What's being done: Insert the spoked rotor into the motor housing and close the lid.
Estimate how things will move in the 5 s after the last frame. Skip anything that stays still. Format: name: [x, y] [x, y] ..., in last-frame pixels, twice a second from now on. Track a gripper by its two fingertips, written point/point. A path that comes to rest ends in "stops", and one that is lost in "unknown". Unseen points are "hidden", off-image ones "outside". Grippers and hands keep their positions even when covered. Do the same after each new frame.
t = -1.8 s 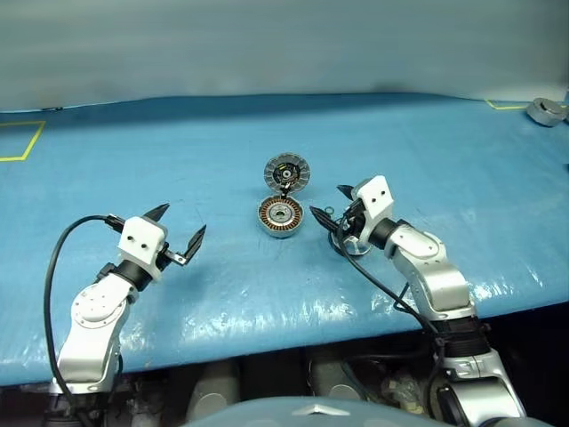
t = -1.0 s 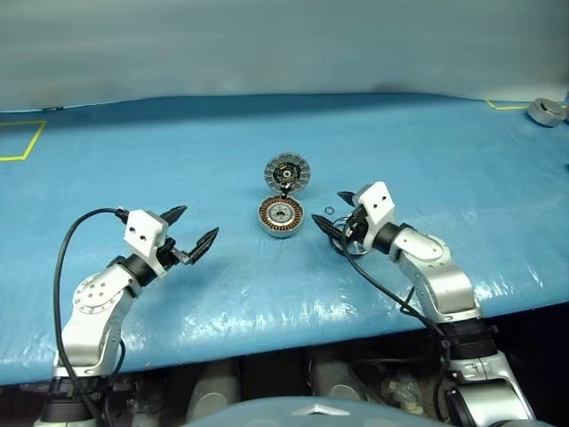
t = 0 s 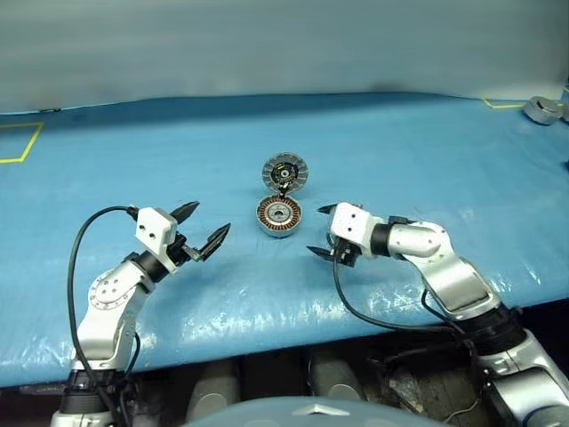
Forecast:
motor housing with copper coils: [280, 216] [280, 216] [279, 217] [270, 231] [255, 250] [251, 257] stops
round ribbed motor lid: [287, 173] [287, 173] [285, 174] [278, 187] [262, 205] [257, 211] stops
left gripper: [199, 202]/[231, 222] [201, 198]/[233, 219] [197, 201]/[230, 221] [193, 204]/[226, 223] [191, 205]/[224, 224] [190, 207]/[223, 225] [189, 208]/[222, 226] [188, 208]/[221, 226] [186, 212]/[218, 231] [184, 218]/[216, 237] [184, 222]/[216, 242]
right gripper: [317, 210]/[306, 246] [286, 209]/[291, 248] [282, 205]/[286, 241] [272, 216]/[273, 251] [259, 236]/[257, 277] [281, 212]/[272, 253] [315, 193]/[300, 220] [331, 197]/[315, 215] [334, 202]/[319, 218] [331, 208]/[322, 217] [311, 214]/[306, 222]

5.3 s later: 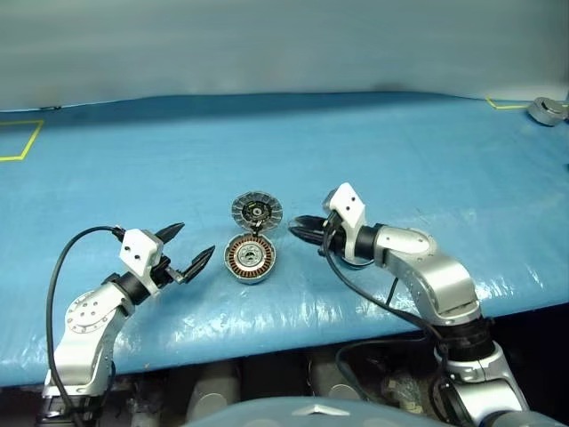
small dark ring washer: [293, 224] [268, 247] [251, 254] stops
right gripper: [294, 219]/[288, 229] [269, 242]/[263, 252] [250, 249]/[246, 258] [248, 240]/[241, 268] [245, 236]/[236, 269] [244, 242]/[240, 258] [244, 247]/[244, 253] [245, 248]/[245, 254] [244, 247]/[245, 253] [245, 247]/[246, 258] [249, 246]/[250, 264]

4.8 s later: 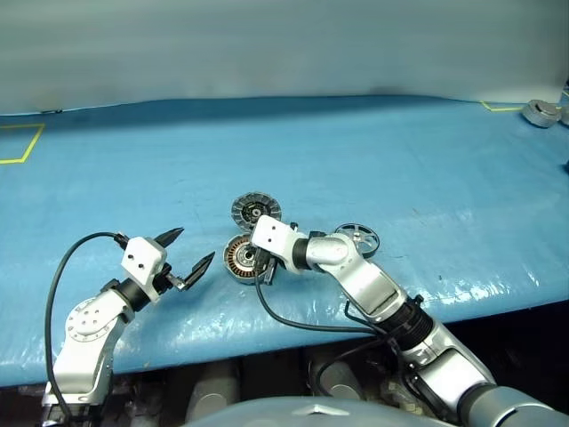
spoked rotor: [359, 241] [359, 241] [359, 241] [359, 241] [359, 241] [359, 241] hidden [359, 241] [359, 241] [364, 244] [345, 239]
left gripper: [184, 228]/[215, 251] [185, 225]/[216, 249] [185, 224]/[216, 248] [185, 224]/[216, 249] [184, 227]/[215, 250] [185, 228]/[216, 251] [188, 227]/[219, 251] [193, 227]/[223, 252] [195, 232]/[224, 256] stops
right gripper: [248, 246]/[249, 262] [252, 244]/[254, 263] [255, 238]/[262, 255] [249, 250]/[254, 266] [247, 251]/[253, 266] [251, 252]/[257, 268] [280, 243]/[286, 258] [340, 234]/[346, 247] [359, 238]/[363, 254] [356, 240]/[355, 254] [341, 232]/[335, 247]

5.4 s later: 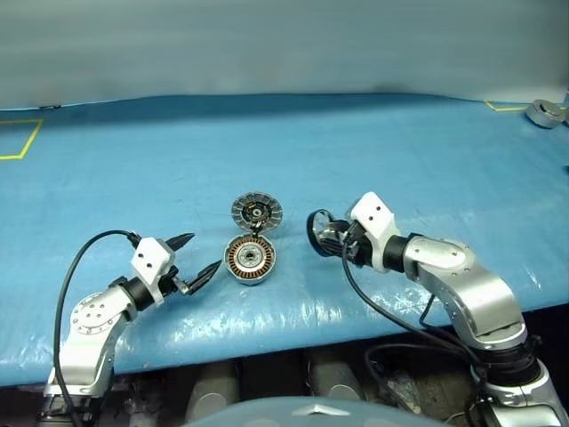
spoked rotor: [324, 233] [272, 253] [255, 250] [252, 250] [247, 252] [240, 253] [235, 254] [235, 254] [237, 249] [238, 252] [238, 254]
left gripper: [196, 234]/[222, 260] [200, 239]/[223, 270] [201, 239]/[222, 272] [202, 241]/[224, 273] [202, 242]/[224, 274] [201, 244]/[222, 276] [199, 245]/[221, 277] [196, 246]/[219, 277] [196, 243]/[219, 274] [195, 246]/[218, 276] [194, 249]/[218, 278]
right gripper: [325, 224]/[317, 241] [277, 241]/[273, 264] [259, 238]/[256, 262] [256, 237]/[253, 261] [258, 237]/[250, 264] [257, 234]/[246, 266] [252, 228]/[242, 265] [234, 226]/[230, 272] [228, 231]/[226, 271] [231, 235]/[228, 271] [234, 238]/[230, 271]

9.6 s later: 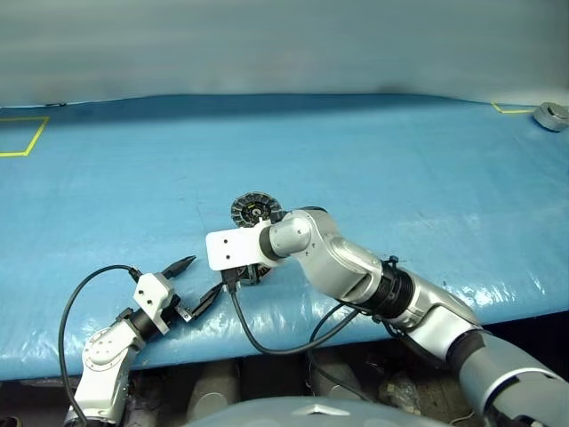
spoked rotor: [243, 257] [243, 256] [244, 254] [244, 254] [243, 254] [243, 252] [243, 247] [246, 244] [255, 240] [260, 226] [261, 236]
left gripper: [196, 256]/[223, 282] [197, 256]/[224, 282] [198, 256]/[225, 282] [198, 257]/[225, 283] [197, 257]/[225, 283] [197, 255]/[225, 282] [197, 253]/[224, 280] [198, 252]/[224, 279] [195, 243]/[222, 269] [197, 240]/[222, 266] [200, 240]/[223, 269]
right gripper: [232, 246]/[235, 270] [235, 240]/[236, 269] [238, 235]/[237, 267] [243, 234]/[242, 265] [246, 235]/[244, 265] [249, 233]/[246, 264] [253, 225]/[248, 263] [257, 223]/[248, 264] [267, 220]/[254, 260] [270, 212]/[257, 246] [270, 220]/[257, 254]

